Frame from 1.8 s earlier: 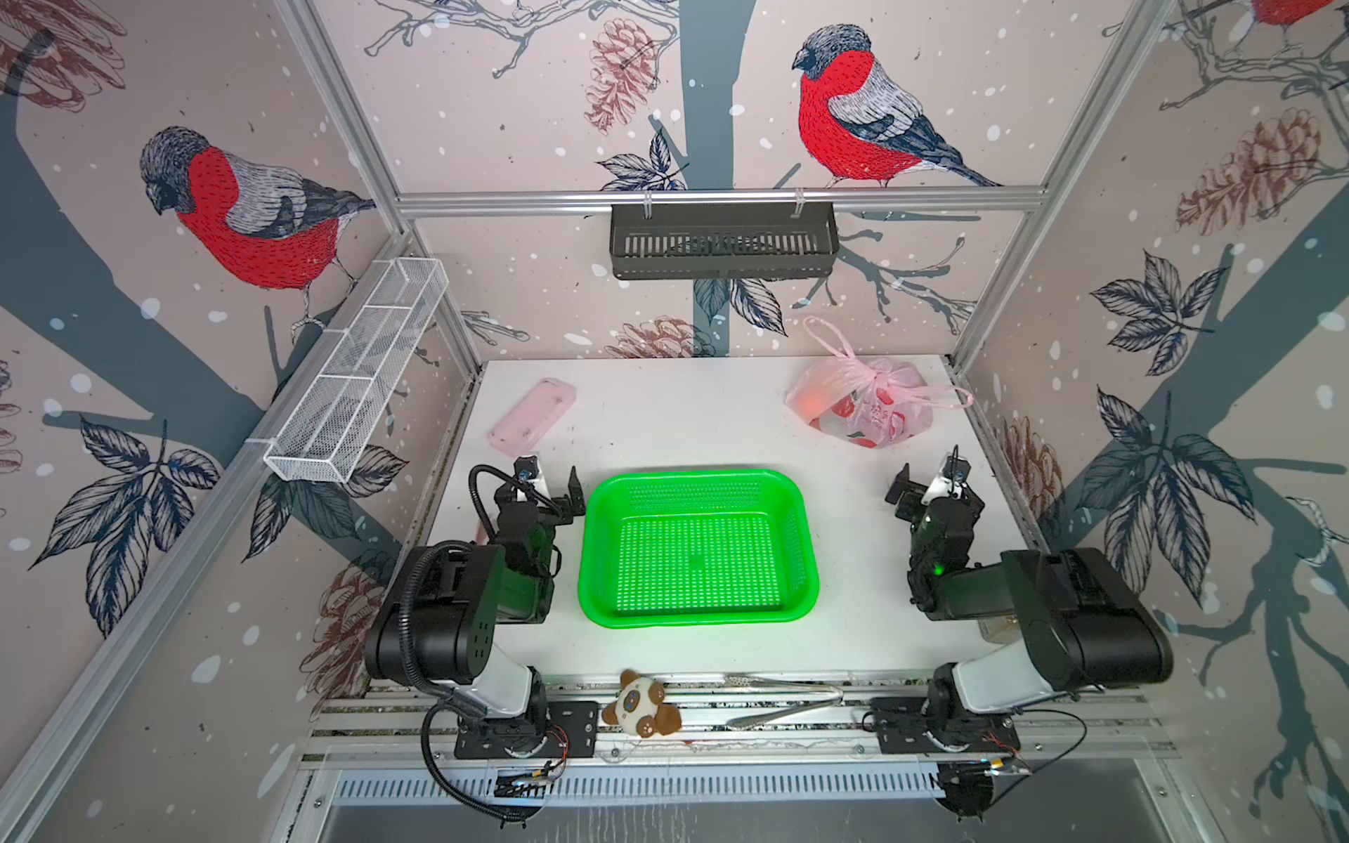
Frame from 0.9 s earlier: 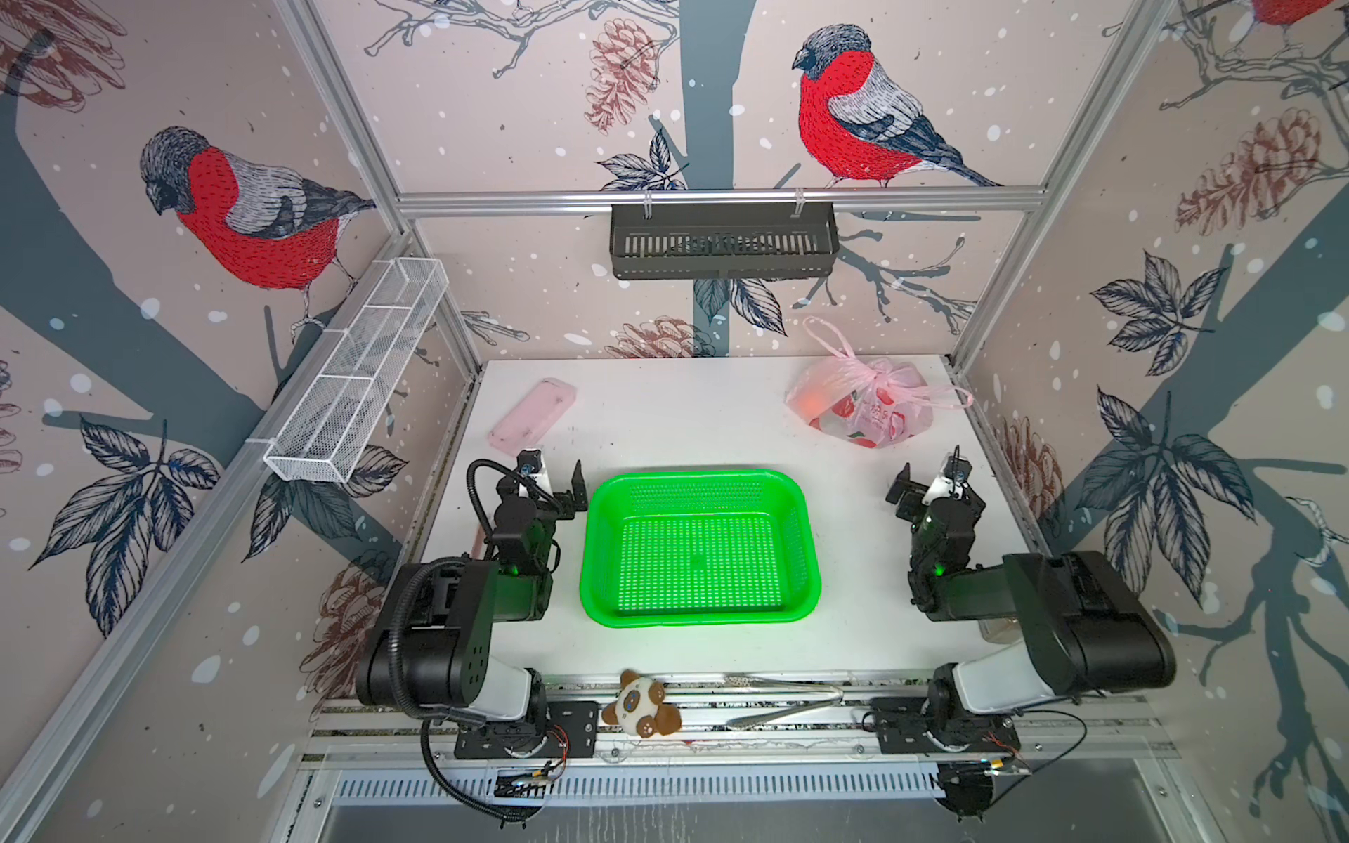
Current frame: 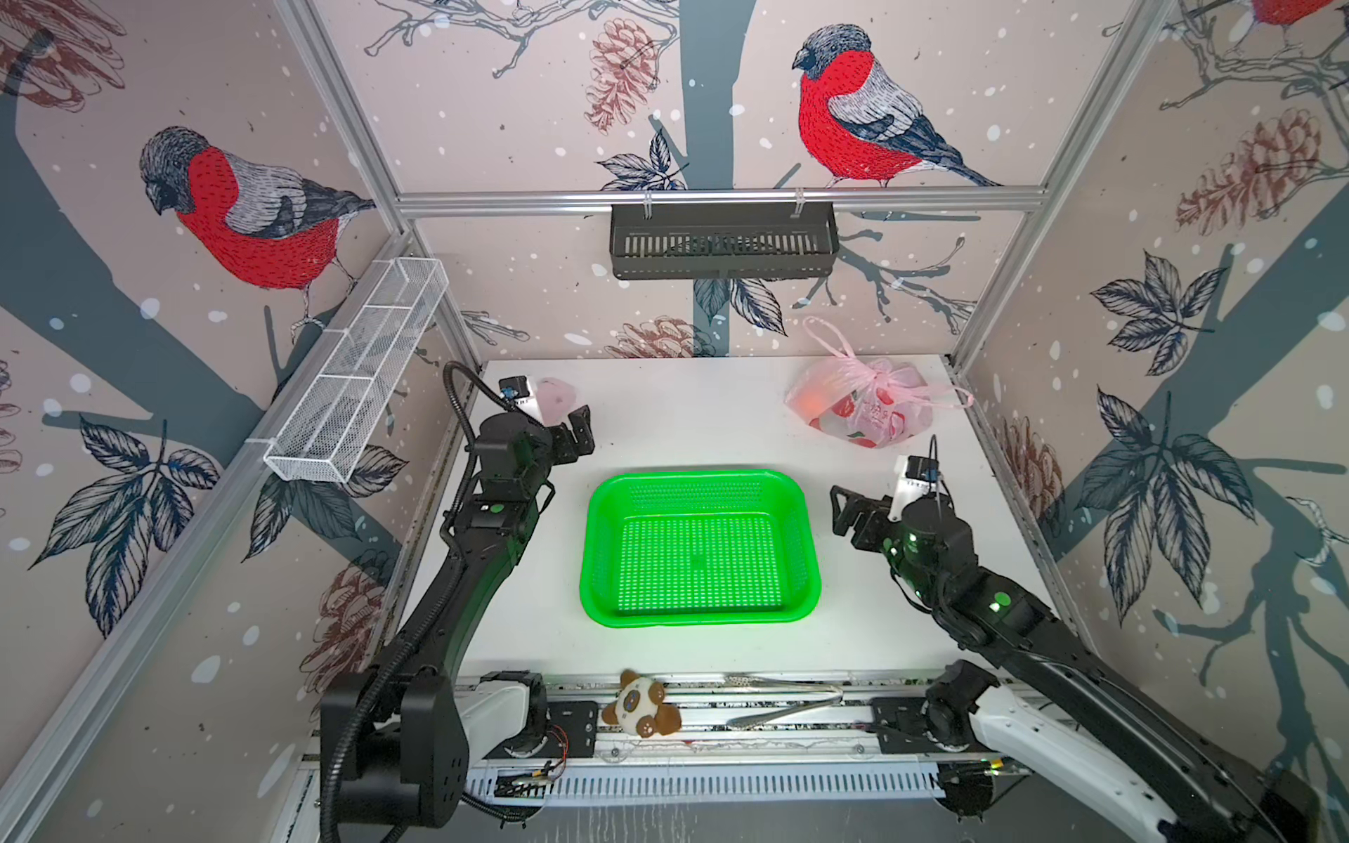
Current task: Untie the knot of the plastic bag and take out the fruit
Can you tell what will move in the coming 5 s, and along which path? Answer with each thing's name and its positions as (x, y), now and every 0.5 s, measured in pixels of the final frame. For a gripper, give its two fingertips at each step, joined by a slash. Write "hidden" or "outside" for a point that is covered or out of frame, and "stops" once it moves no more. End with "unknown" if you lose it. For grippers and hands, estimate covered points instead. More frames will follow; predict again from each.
green plastic basket: (698, 548) (698, 548) (698, 548) (696, 524) (693, 494) (695, 474) (708, 471) (750, 504) (786, 533) (795, 536) (799, 538)
left gripper: (573, 413)/(588, 407) (613, 400)/(622, 400) (632, 421)/(639, 430) (637, 435)/(642, 448) (642, 449)/(644, 467) (649, 462)/(649, 482) (653, 463)/(653, 484) (687, 491)/(687, 512) (733, 535)/(725, 556) (749, 541)/(737, 563) (758, 544)/(743, 567)
right gripper: (833, 489)/(835, 527) (797, 588)/(801, 624) (752, 645)/(755, 677) (763, 573)/(767, 598) (761, 513)/(764, 535) (763, 481)/(765, 503) (786, 473)/(788, 499) (824, 466)/(824, 493) (849, 466)/(851, 493) stops

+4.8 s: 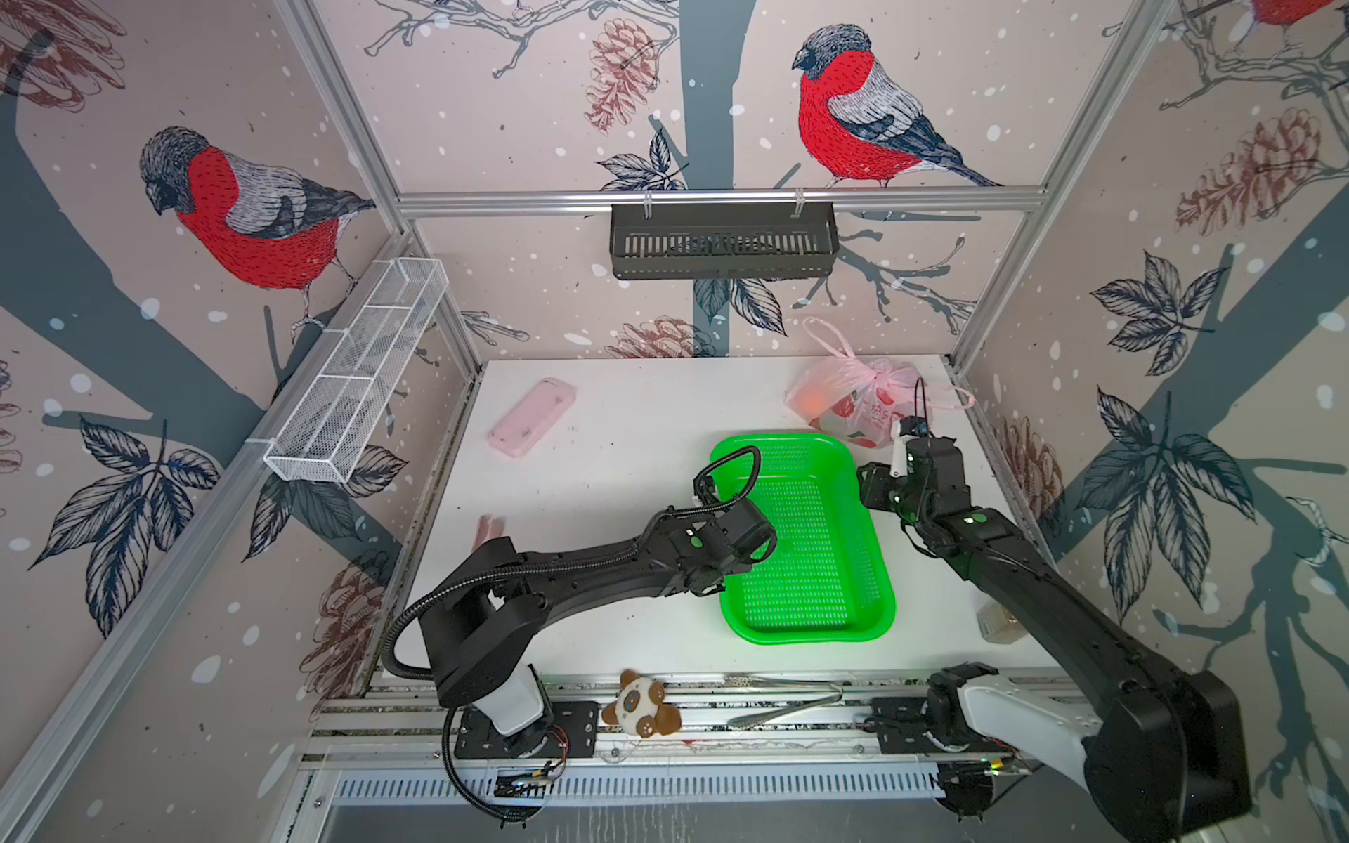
pink plastic bag with fruit: (862, 398) (862, 398) (862, 398) (862, 398) (862, 398) (858, 397) (832, 390) (765, 420) (678, 478) (620, 524) (618, 529)
left gripper: (759, 544)/(744, 567) (756, 543)/(742, 566) (749, 529)/(736, 553) (714, 483)/(708, 508) (668, 464)/(665, 495) (665, 463)/(660, 496) (662, 457)/(656, 492) (639, 456)/(635, 491) (609, 461)/(608, 494) (597, 461)/(598, 493) (619, 447)/(619, 475)
right gripper: (860, 470)/(862, 497) (855, 469)/(859, 497) (855, 454)/(857, 483) (868, 402)/(864, 429) (868, 378)/(860, 402) (864, 373)/(857, 392) (830, 368)/(825, 384) (762, 396)/(761, 409) (684, 449)/(687, 459) (647, 495)/(655, 506) (647, 520)/(660, 543)

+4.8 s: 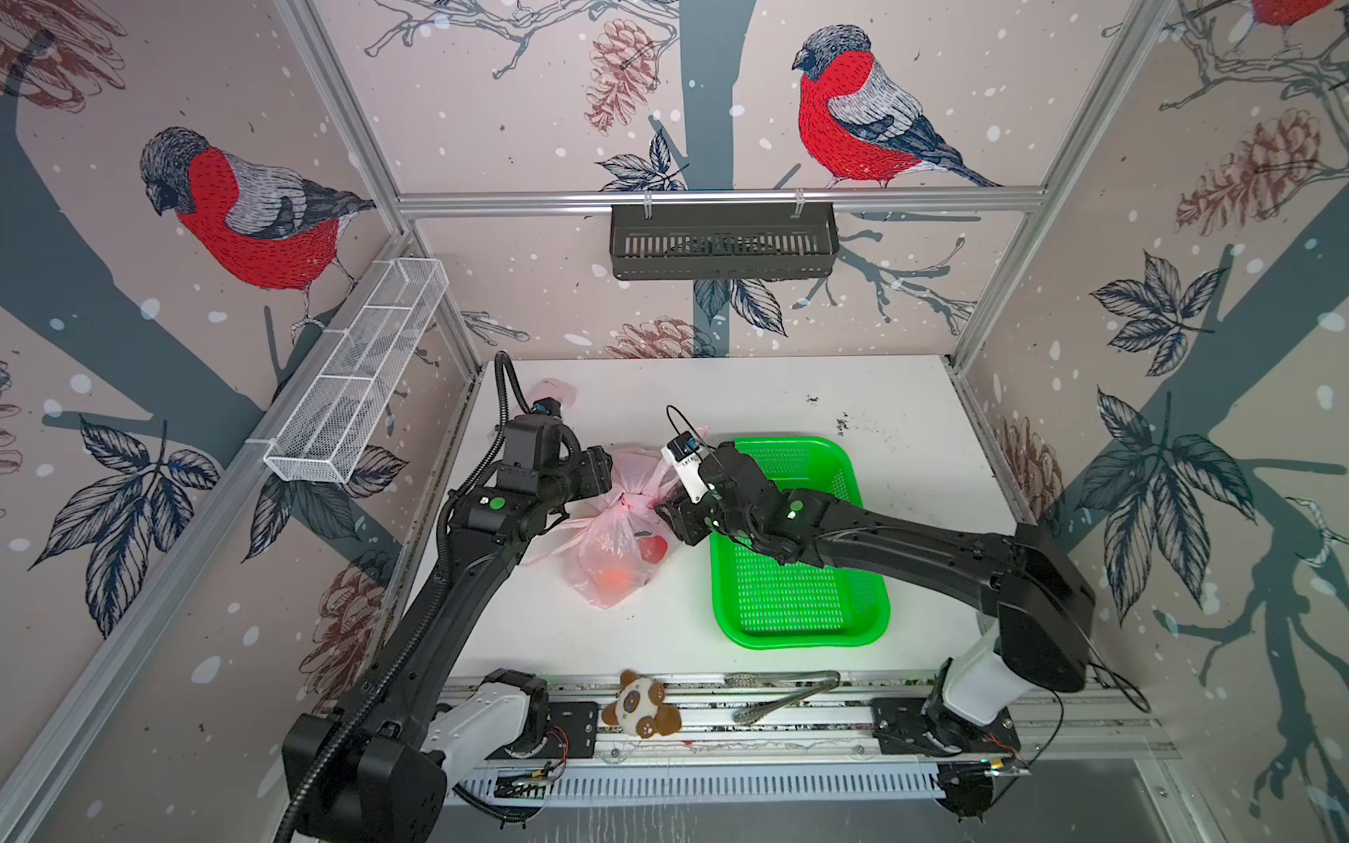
left gripper: (609, 453)/(609, 485) (634, 438)/(634, 462) (643, 443)/(643, 464) (637, 440)/(634, 462) (597, 452)/(597, 469) (585, 462)/(586, 481) (603, 451)/(599, 470) (626, 457)/(615, 476) (620, 455)/(611, 476) (623, 462)/(615, 480) (623, 466)/(616, 483)
right gripper: (658, 506)/(670, 525) (630, 542)/(645, 571) (605, 542)/(622, 569) (624, 537)/(632, 563) (665, 531)/(672, 559) (662, 522)/(674, 554) (643, 521)/(660, 554) (637, 521)/(655, 552) (637, 518)/(655, 548) (633, 532)/(649, 557) (632, 545)/(644, 565)

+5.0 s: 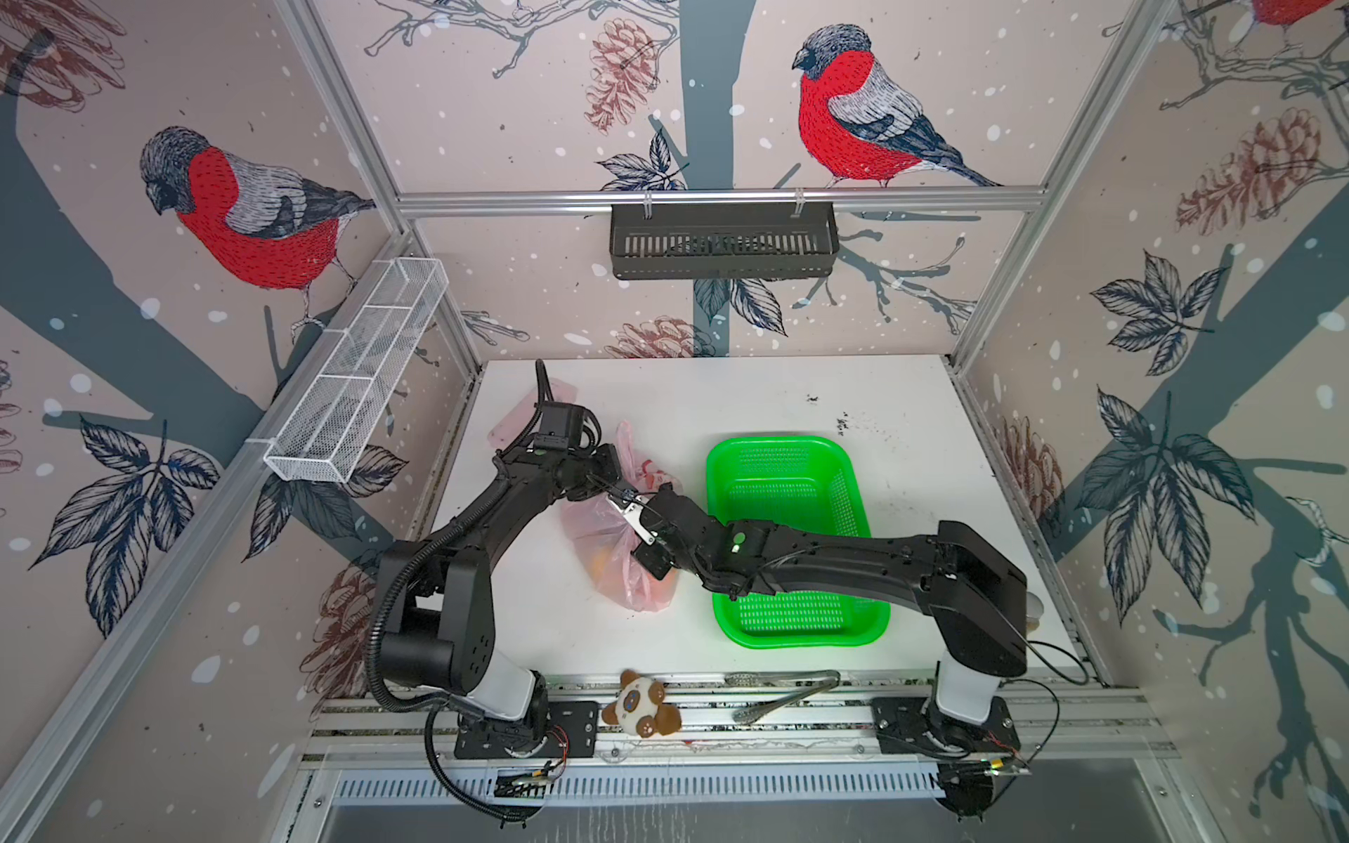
left gripper: (622, 466)/(615, 483) (601, 455)/(599, 466) (567, 459)/(567, 470) (576, 460)/(576, 470) (579, 464)/(579, 474) (574, 465)/(574, 476) (561, 471)/(563, 481) (564, 461)/(563, 484) (605, 458)/(601, 487) (626, 463)/(624, 490) (630, 456)/(624, 476)
right gripper: (632, 546)/(645, 565) (655, 533)/(664, 548) (683, 512)/(689, 525) (633, 519)/(649, 548) (613, 502)/(625, 525) (634, 507)/(644, 523) (678, 502)/(685, 514) (689, 494)/(695, 508) stops

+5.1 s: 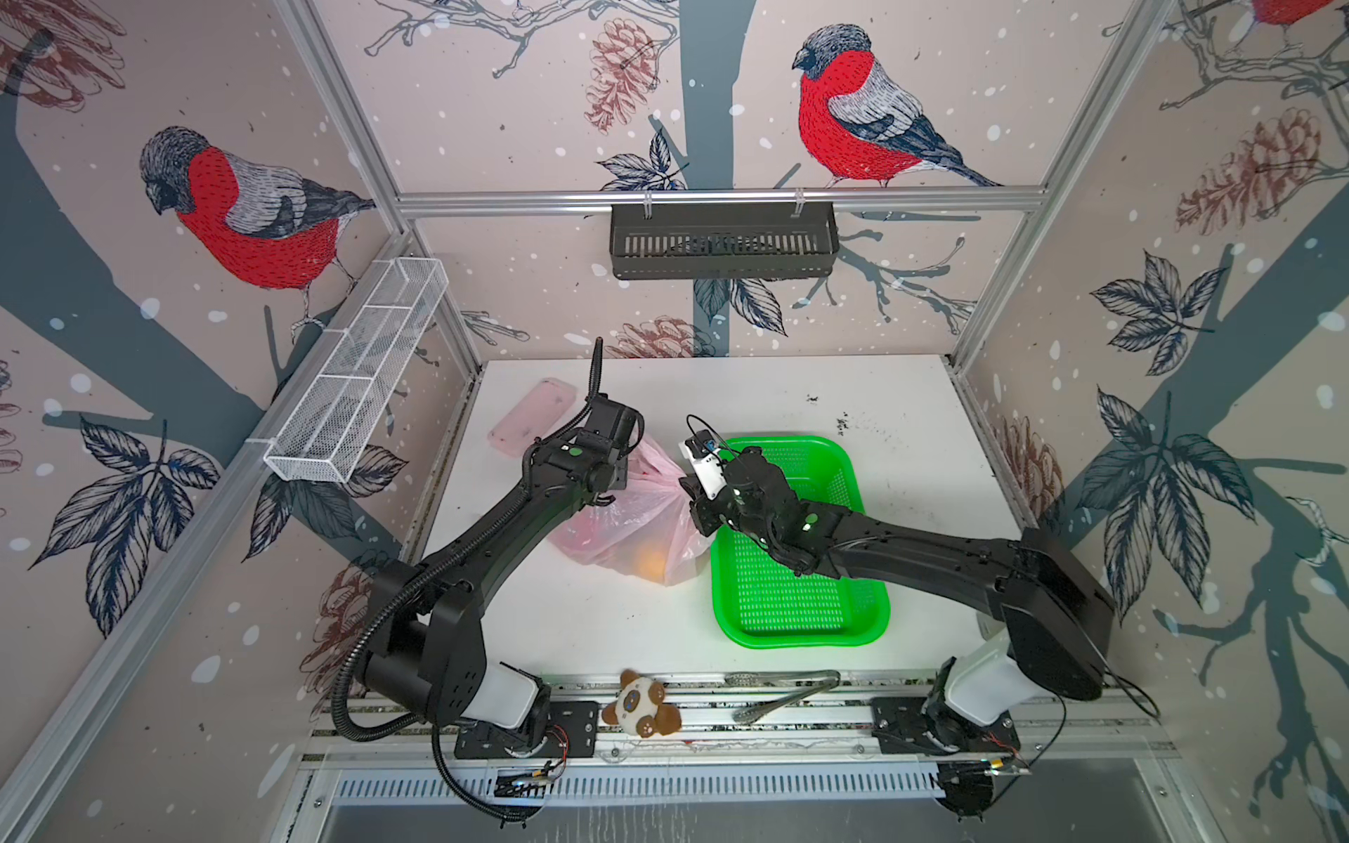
pink plastic bag with fruit: (628, 516) (628, 514) (626, 510) (626, 506) (626, 504) (619, 482) (615, 474) (603, 478) (599, 478) (612, 482) (613, 474)
left gripper: (630, 455)/(624, 474) (599, 464)/(594, 476) (592, 481)/(590, 491) (592, 491)/(588, 502) (584, 489)/(582, 499) (567, 470)/(567, 480) (563, 465)/(565, 476) (563, 485)/(565, 496) (563, 495)/(565, 506) (563, 495)/(565, 506) (562, 482)/(564, 493)
right gripper: (685, 487)/(694, 502) (689, 485)/(698, 502) (668, 485)/(685, 512) (628, 485)/(639, 502) (637, 464)/(645, 478) (640, 423)/(645, 438) (636, 412)/(644, 429) (623, 457)/(631, 476) (603, 455)/(613, 472) (629, 439)/(637, 454) (653, 419)/(659, 435)

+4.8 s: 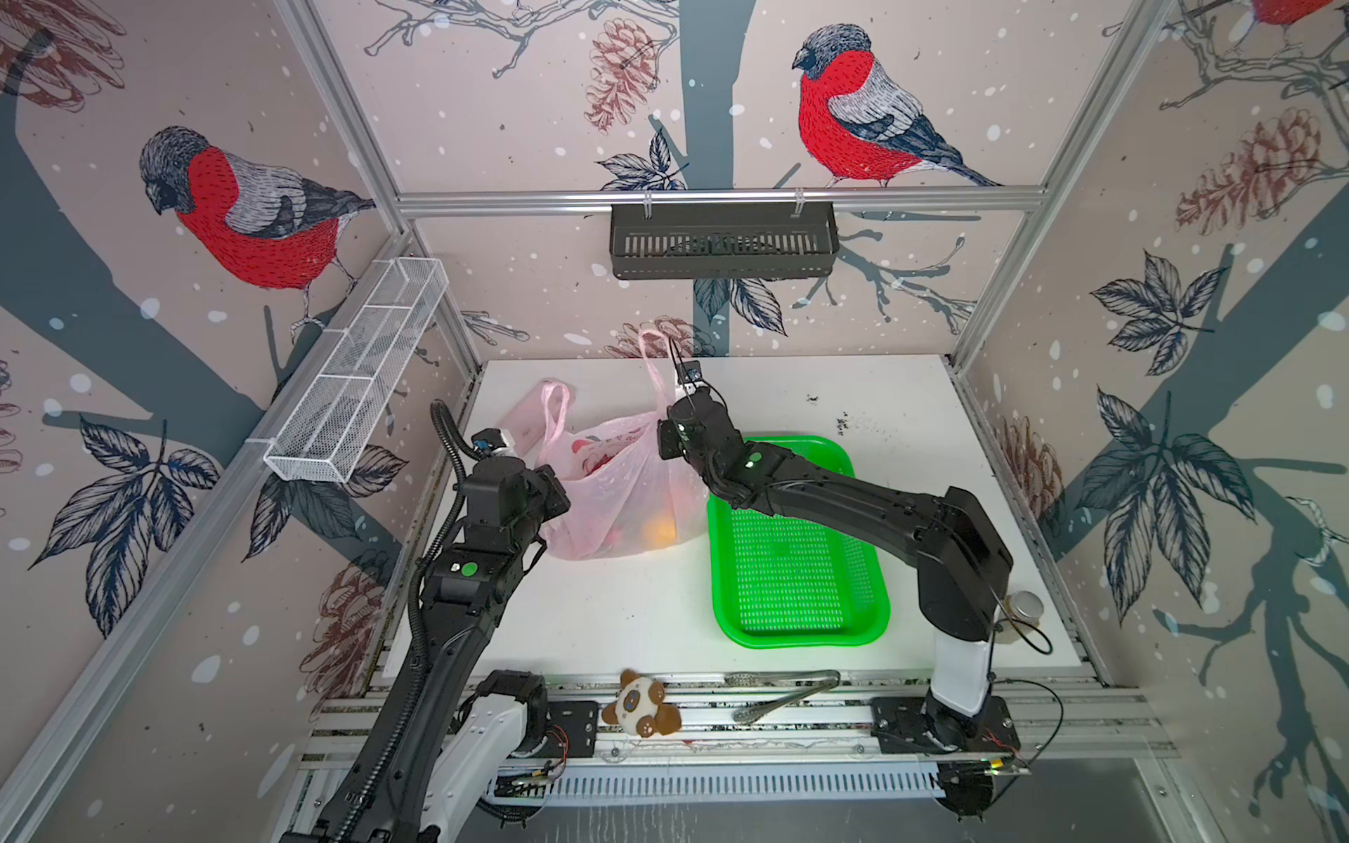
pink plastic bag with fruit: (615, 481) (609, 465) (605, 467) (603, 477) (600, 490) (603, 508) (614, 521) stops
left gripper: (563, 493)/(565, 504) (561, 466)/(563, 477) (561, 483)/(563, 494) (557, 514)/(560, 525) (553, 531)/(558, 542) (555, 544)/(559, 554) (561, 551)/(565, 561) (566, 552)/(570, 563) (567, 553)/(572, 564) (568, 554)/(574, 567) (574, 544)/(578, 571)
right gripper: (660, 428)/(664, 443) (643, 407)/(650, 423) (637, 441)/(650, 463) (599, 485)/(613, 510) (569, 495)/(584, 522) (573, 513)/(588, 538) (591, 544)/(602, 564) (597, 553)/(606, 572) (575, 553)/(586, 572) (563, 540)/(576, 559) (583, 532)/(593, 554)

